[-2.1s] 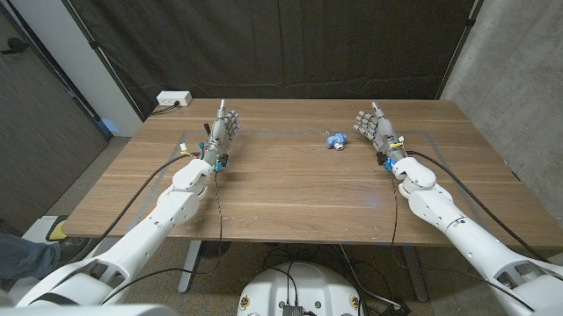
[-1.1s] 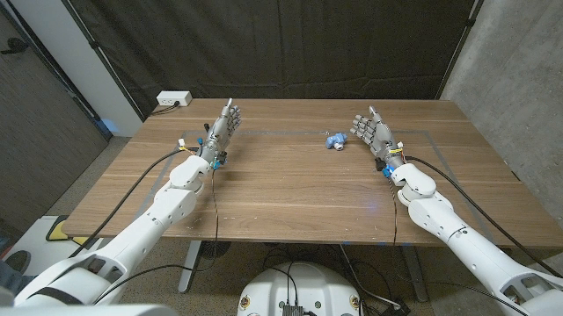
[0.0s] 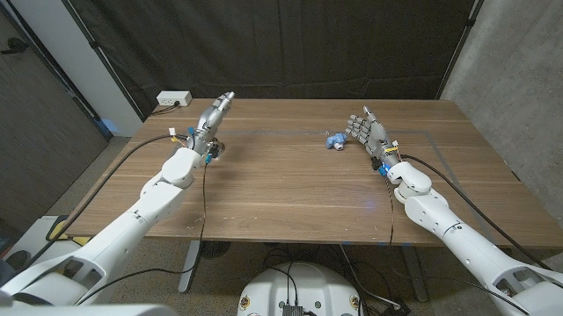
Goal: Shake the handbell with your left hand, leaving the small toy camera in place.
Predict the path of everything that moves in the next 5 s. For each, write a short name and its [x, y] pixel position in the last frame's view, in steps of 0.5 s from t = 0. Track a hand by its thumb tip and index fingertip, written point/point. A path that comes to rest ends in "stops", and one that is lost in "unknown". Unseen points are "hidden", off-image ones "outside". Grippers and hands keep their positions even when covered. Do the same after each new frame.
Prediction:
left robot hand: [233, 93]/[228, 94] [239, 95]/[227, 87] [243, 101]/[228, 85] [248, 108]/[236, 84] [246, 115]/[241, 85] [238, 126]/[241, 92] [229, 134]/[239, 103] [222, 140]/[236, 112] [216, 142]/[232, 118] [214, 143]/[228, 123] [213, 143]/[225, 126]
right robot hand: [365, 107]/[351, 117] [364, 107]/[350, 117] [366, 106]/[352, 115] [373, 103]/[359, 112] [379, 101]/[365, 110] [382, 100]/[366, 110] [378, 105]/[364, 115] [376, 112]/[362, 121] [375, 117]/[360, 126] [373, 120]/[359, 129] [374, 122]/[360, 132]

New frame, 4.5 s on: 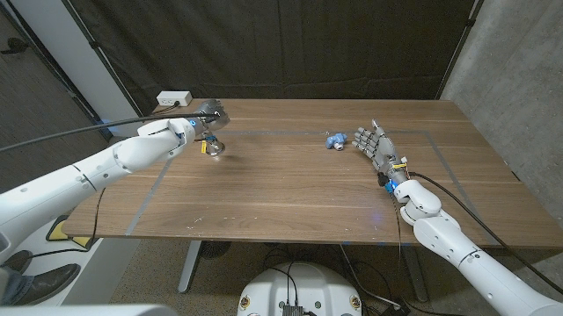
left robot hand: [214, 143]/[228, 123] [213, 143]/[225, 126] [212, 142]/[221, 128] [211, 141]/[219, 130] [211, 141]/[218, 132] stops
right robot hand: [373, 120]/[359, 129] [374, 122]/[360, 132] [374, 124]/[360, 134] [373, 126]/[360, 136] [372, 128]/[360, 137] stops

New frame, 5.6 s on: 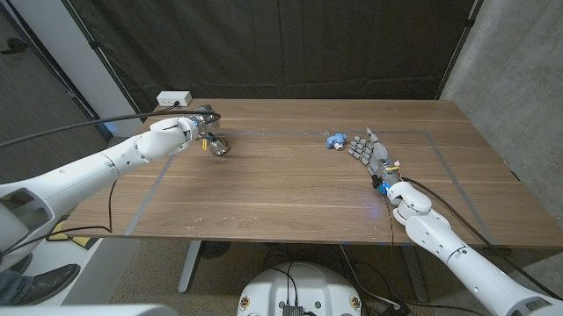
silver handbell with black handle: [216, 141] [217, 143] [217, 145] [218, 146] [222, 147] [226, 147] [230, 148] [234, 148] [238, 147] stops
left robot hand: [210, 136]/[216, 130] [212, 136]/[219, 129] [214, 137]/[220, 129] [216, 140]/[223, 131] [220, 144]/[227, 135] [224, 146]/[232, 138] [227, 147]/[236, 139] [231, 146]/[239, 138] [234, 144]/[242, 136] [236, 141]/[244, 133] [236, 140]/[245, 131]

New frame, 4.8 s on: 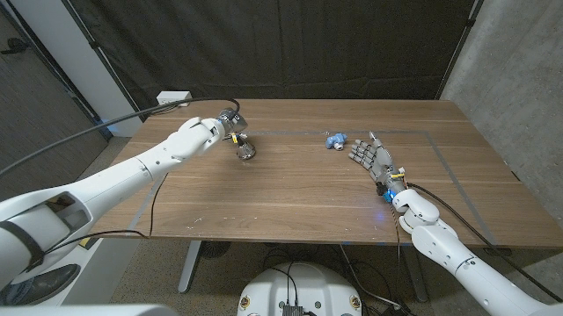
left robot hand: [237, 140]/[245, 132] [236, 141]/[245, 130] [236, 142]/[246, 129] [238, 145]/[250, 130] [240, 152]/[253, 138] [242, 157]/[255, 145] [242, 161]/[254, 147] [241, 162]/[252, 149] [242, 164]/[252, 153] [243, 163]/[253, 152] [249, 157]/[258, 144]

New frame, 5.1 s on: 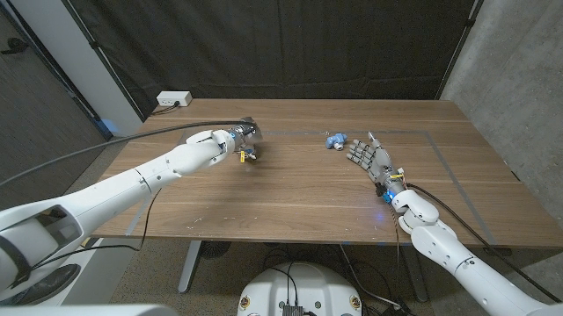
silver handbell with black handle: [251, 146] [251, 118] [252, 99] [252, 82] [219, 68] [201, 57] [245, 66] [296, 110] [270, 106] [247, 92] [242, 82]
left robot hand: [250, 156]/[259, 142] [251, 130]/[261, 116] [257, 110]/[259, 93] [263, 92]/[256, 72] [234, 75]/[217, 58] [218, 63]/[196, 47] [258, 77]/[245, 56] [296, 120]/[302, 104] [273, 116]/[274, 99] [258, 100]/[249, 84] [253, 90]/[242, 75]

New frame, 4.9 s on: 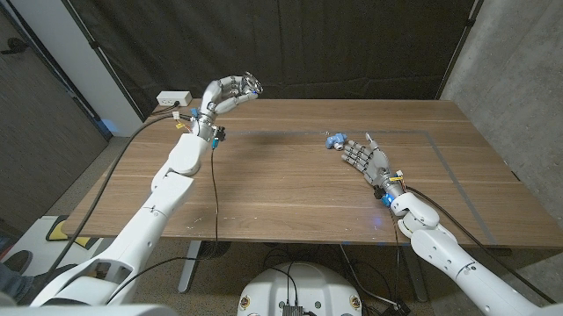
silver handbell with black handle: [246, 86] [223, 66] [251, 86] [279, 107] [271, 94] [246, 80] [249, 81] [260, 86] [262, 88] [259, 90] [258, 90]
left robot hand: [258, 94]/[247, 79] [236, 74]/[221, 59] [259, 96]/[252, 79] [283, 118]/[284, 99] [274, 105]/[274, 85] [256, 90]/[247, 71] [259, 90]/[250, 72] [268, 95]/[262, 77] [268, 98]/[265, 80] [262, 102]/[263, 82] [258, 104]/[261, 83]
right robot hand: [367, 134]/[349, 142] [366, 135]/[348, 143] [370, 137]/[352, 145] [374, 139]/[356, 146] [373, 138]/[355, 146] [373, 135]/[355, 142] [373, 135]/[355, 142] [373, 135]/[355, 143] [374, 132]/[355, 140] [376, 128]/[357, 135] [376, 125]/[358, 132]

